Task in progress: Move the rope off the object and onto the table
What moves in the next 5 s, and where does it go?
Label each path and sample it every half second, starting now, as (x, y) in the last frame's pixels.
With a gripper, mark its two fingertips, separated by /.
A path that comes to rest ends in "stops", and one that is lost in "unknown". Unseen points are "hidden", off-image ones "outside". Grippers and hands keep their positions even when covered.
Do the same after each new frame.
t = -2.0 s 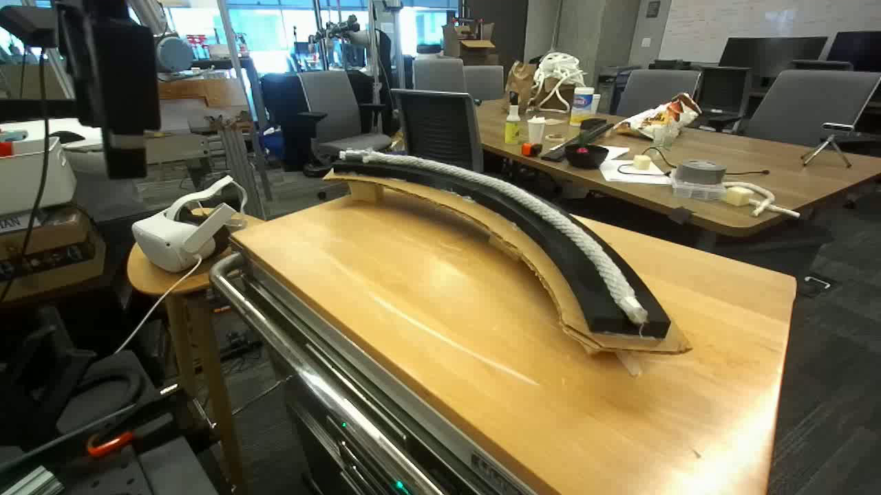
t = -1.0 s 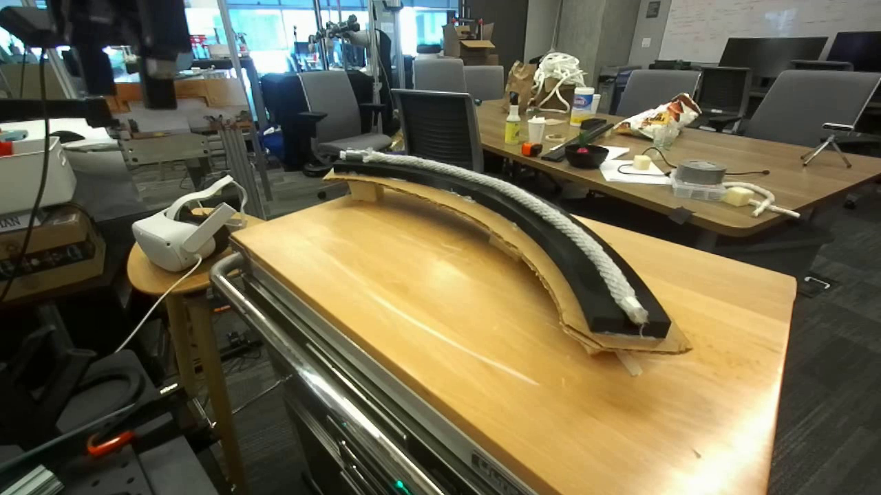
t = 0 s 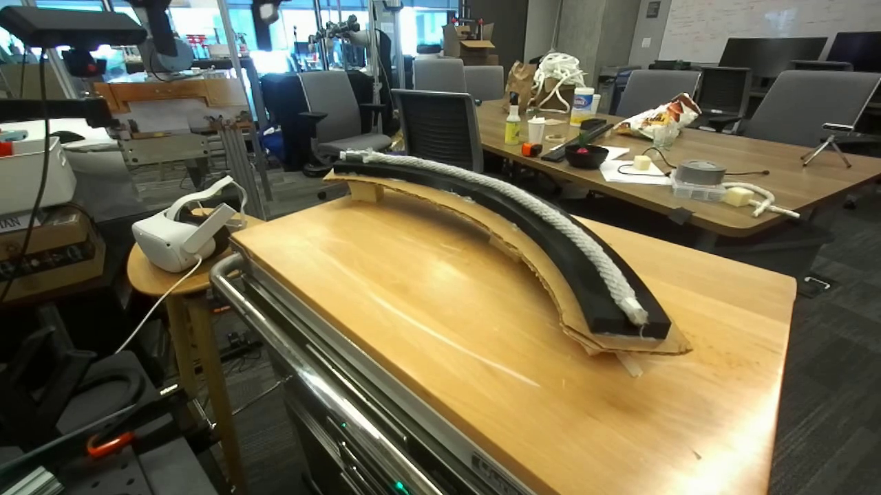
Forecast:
gripper: (266, 50)/(175, 54) outside outside (371, 22)/outside (400, 29)/(333, 11) (390, 41)/(320, 16) (403, 47)/(339, 26) (481, 66)/(429, 66) (483, 67)/(434, 68) (486, 104)/(440, 109) (483, 131)/(441, 137)

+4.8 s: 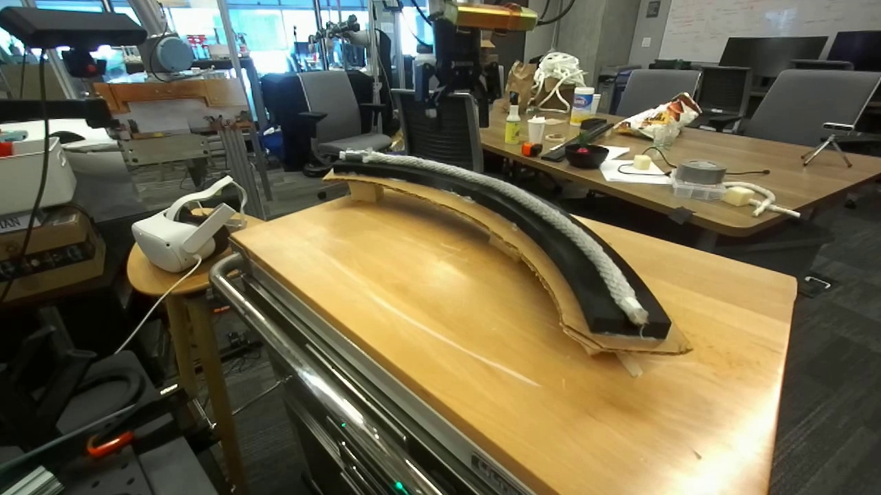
white rope: (530, 206) (530, 206) (532, 205) (529, 206) (519, 207) (486, 207) (474, 211) (482, 219) (474, 214) (444, 213) (410, 245)
curved black track on cardboard base: (523, 230) (523, 230) (525, 228) (522, 229) (512, 230) (483, 233) (470, 237) stops
gripper: (484, 128)/(441, 134) (483, 134)/(440, 139) (477, 167)/(436, 170) (469, 175)/(443, 177) (465, 176)/(450, 177) (453, 163)/(439, 164) (441, 160)/(436, 160) (458, 177)/(452, 178) (458, 168)/(453, 169) (394, 176)/(389, 176) (355, 224)/(349, 222)

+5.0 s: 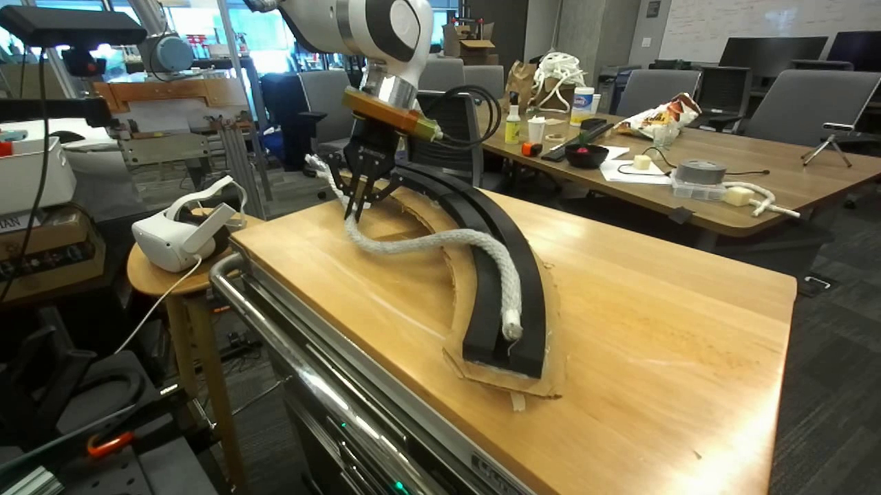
white rope: (410, 245) (418, 262) stops
gripper: (355, 224)/(349, 222) (355, 219)/(342, 219) (371, 189)/(331, 196) (418, 176)/(363, 192) (423, 176)/(372, 196) (417, 222)/(357, 249) (411, 240)/(345, 274) (392, 139)/(340, 182) (374, 95)/(308, 141) (380, 93)/(315, 133) (405, 159)/(331, 191)

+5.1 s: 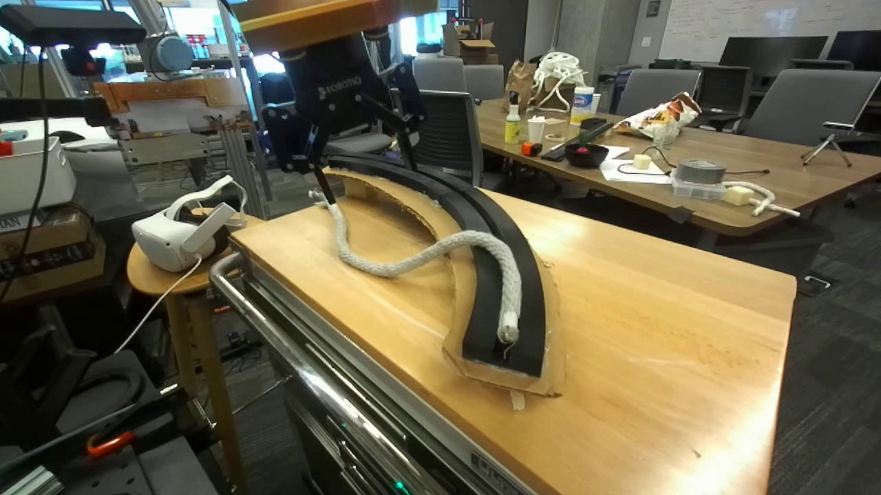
white rope: (418, 260) (418, 260) (418, 260) (418, 260) (418, 260) (418, 260) (418, 260) (419, 260) (423, 258) (412, 256) (385, 253)
gripper: (409, 170)/(336, 201) (411, 170)/(338, 200) (411, 170)/(338, 200) (444, 176)/(366, 207) (491, 193)/(399, 223) (521, 218)/(424, 242) (550, 243)/(456, 259) (534, 283)/(477, 289) (524, 289)/(501, 291) (520, 284)/(509, 285) (426, 260)/(415, 260)

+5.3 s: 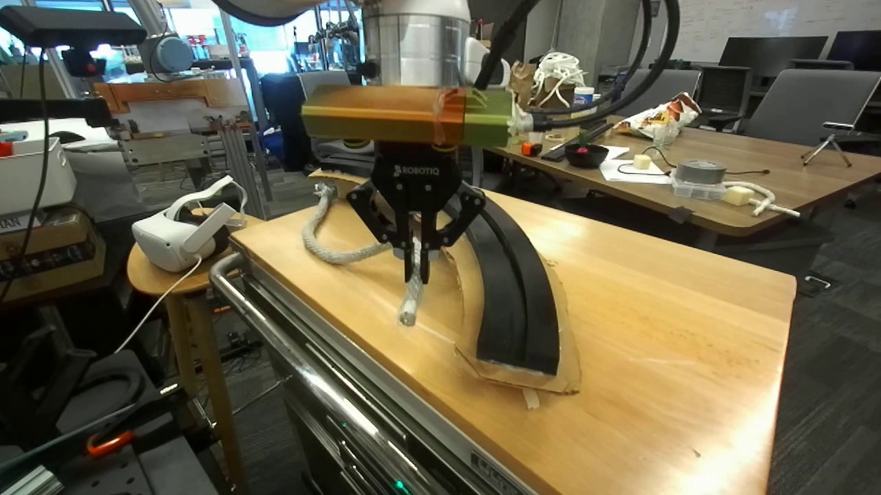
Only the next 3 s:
white rope: (366, 252) (387, 260) (409, 267) (425, 270) (422, 268) (414, 268) (412, 272)
curved black track on cardboard base: (482, 238) (495, 237) (510, 237) (521, 238) stops
gripper: (422, 281)/(413, 280) (444, 321)/(435, 320) (500, 328)/(490, 328) (538, 348)/(528, 347) (535, 340)/(524, 339) (499, 350)/(488, 348) (484, 349)/(444, 344)

